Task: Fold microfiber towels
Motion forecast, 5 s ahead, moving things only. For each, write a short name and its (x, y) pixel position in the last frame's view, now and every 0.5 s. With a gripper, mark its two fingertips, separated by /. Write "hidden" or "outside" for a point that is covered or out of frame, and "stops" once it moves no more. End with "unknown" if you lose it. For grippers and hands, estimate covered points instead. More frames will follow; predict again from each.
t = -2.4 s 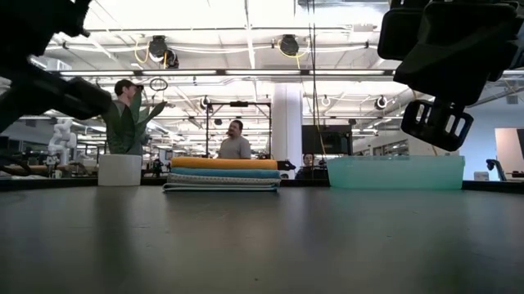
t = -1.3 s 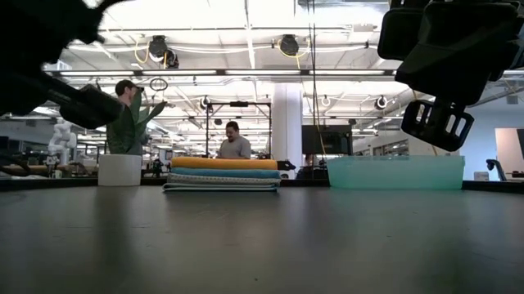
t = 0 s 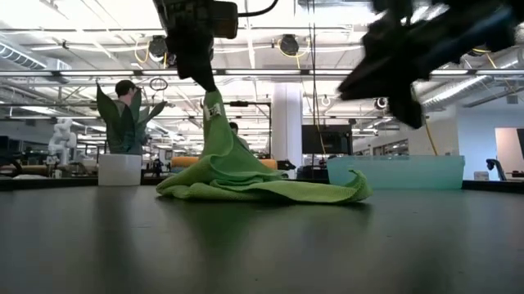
green microfiber towel: (244, 171) (244, 171) (244, 171) (244, 171) (243, 171) (241, 169) (265, 125) (289, 65) (292, 75) (305, 120) (303, 134)
left gripper: (212, 93)/(216, 91) (212, 94)/(216, 91) (211, 94)/(216, 92) (210, 95)/(215, 92) (210, 95)/(215, 92) (209, 89)/(214, 86) (207, 79)/(213, 77) outside outside outside outside
right gripper: (339, 90)/(342, 96) (299, 123)/(307, 139) (268, 152)/(279, 174) (269, 161)/(282, 180) (269, 164)/(280, 181) (266, 153)/(272, 161) (273, 131)/(276, 134) outside outside outside outside

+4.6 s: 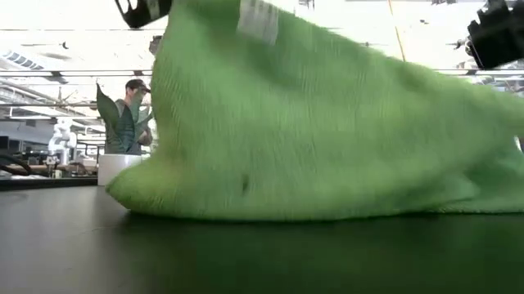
green microfiber towel: (308, 131) (302, 135) (300, 140) (300, 144) (300, 145) (303, 134) (302, 151) (315, 180) (325, 185) (327, 189) (329, 193)
left gripper: outside (195, 10)/(201, 7) (199, 18)/(206, 15) (205, 31)/(213, 28) (207, 36)/(215, 32) outside (164, 75)/(172, 72) (212, 106)/(219, 103) (200, 135)/(206, 132) (203, 146)/(208, 143) (241, 111)/(193, 101)
right gripper: outside outside outside outside outside outside (501, 106)/(509, 111) (420, 146)/(427, 149) (400, 154)/(405, 157) (385, 158)/(391, 161) (407, 154)/(412, 163)

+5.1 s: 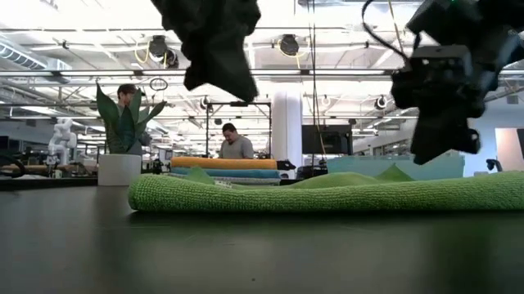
green microfiber towel: (329, 194) (328, 194) (327, 194) (324, 194) (319, 195) (258, 192) (246, 192) stops
left gripper: (250, 102)/(189, 90) (249, 169)/(182, 143) (274, 181)/(192, 162) (269, 196)/(182, 177) (249, 195)/(183, 167) (262, 128)/(195, 122) (298, 169)/(202, 163) (308, 184)/(203, 175) (300, 186)/(200, 175) (290, 187)/(196, 176) (287, 188)/(194, 176)
right gripper: (413, 153)/(418, 163) (418, 173)/(429, 182) (412, 179)/(429, 189) (399, 178)/(419, 189) (423, 175)/(442, 185) (425, 171)/(484, 183) (385, 190)/(450, 191) (364, 195)/(435, 193) (367, 195)/(448, 193) (374, 194)/(465, 192) (370, 193)/(457, 191)

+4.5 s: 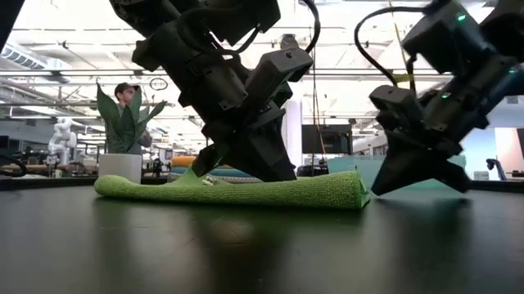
green microfiber towel: (242, 192) (243, 192) (245, 191) (246, 191) (247, 192) (249, 192) (292, 196) (337, 200) (344, 201) (352, 201) (354, 201)
left gripper: (290, 187)/(196, 176) (287, 188)/(194, 176) (284, 190)/(191, 177) (282, 191)/(188, 177) (289, 179)/(194, 168) (296, 167)/(201, 158) (303, 158)/(203, 156) (300, 159)/(199, 155) (292, 180)/(212, 169) (290, 185)/(223, 180) (325, 158)/(220, 169)
right gripper: (374, 194)/(465, 192) (370, 193)/(457, 191) (365, 192)/(449, 189) (360, 191)/(440, 188) (352, 172)/(432, 174) (345, 154)/(424, 161) (401, 188)/(475, 193) (422, 123)/(478, 130) (426, 172)/(458, 177) (482, 169)/(510, 186) (396, 163)/(443, 174)

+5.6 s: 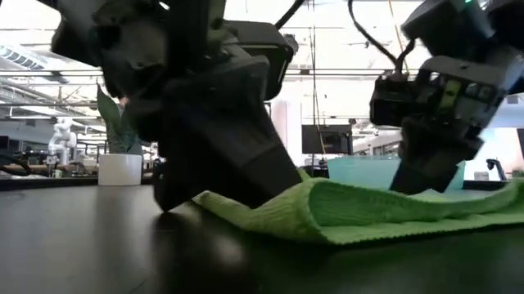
green microfiber towel: (372, 212) (315, 229) (315, 229) (325, 228) (336, 222) (336, 222) (335, 224) (332, 228) stops
left gripper: (285, 206)/(165, 211) (151, 75)/(123, 80) (258, 158)/(187, 136) (244, 184)/(197, 173) (244, 142)/(209, 138) (256, 113)/(219, 119) (239, 148)/(186, 162) (223, 105)/(138, 119) (197, 60)/(127, 83) (194, 158)/(138, 146) (171, 220)/(0, 246)
right gripper: (391, 194)/(413, 198) (449, 106)/(499, 127) (355, 176)/(420, 173) (355, 188)/(377, 188) (370, 150)/(387, 156) (397, 99)/(426, 112) outside outside outside outside outside

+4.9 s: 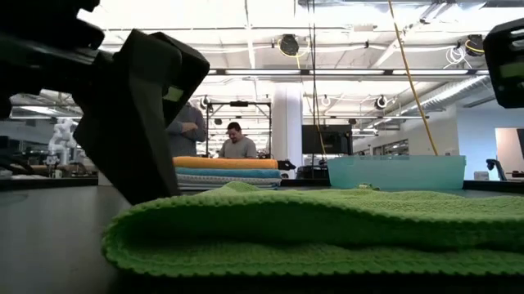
green microfiber towel: (332, 229) (336, 238) (342, 233) (344, 230) (344, 230) (344, 230) (344, 230) (350, 231) (380, 233) (401, 232) (401, 233)
left gripper: (168, 217)/(0, 241) (183, 229)/(0, 265) (178, 224)/(76, 268) (174, 223)/(105, 270) (172, 224)/(104, 272) (172, 224)/(103, 272) (172, 224)/(103, 272) (174, 225)/(105, 270) (182, 230)/(111, 259) (188, 225)/(110, 247) (184, 219)/(97, 243)

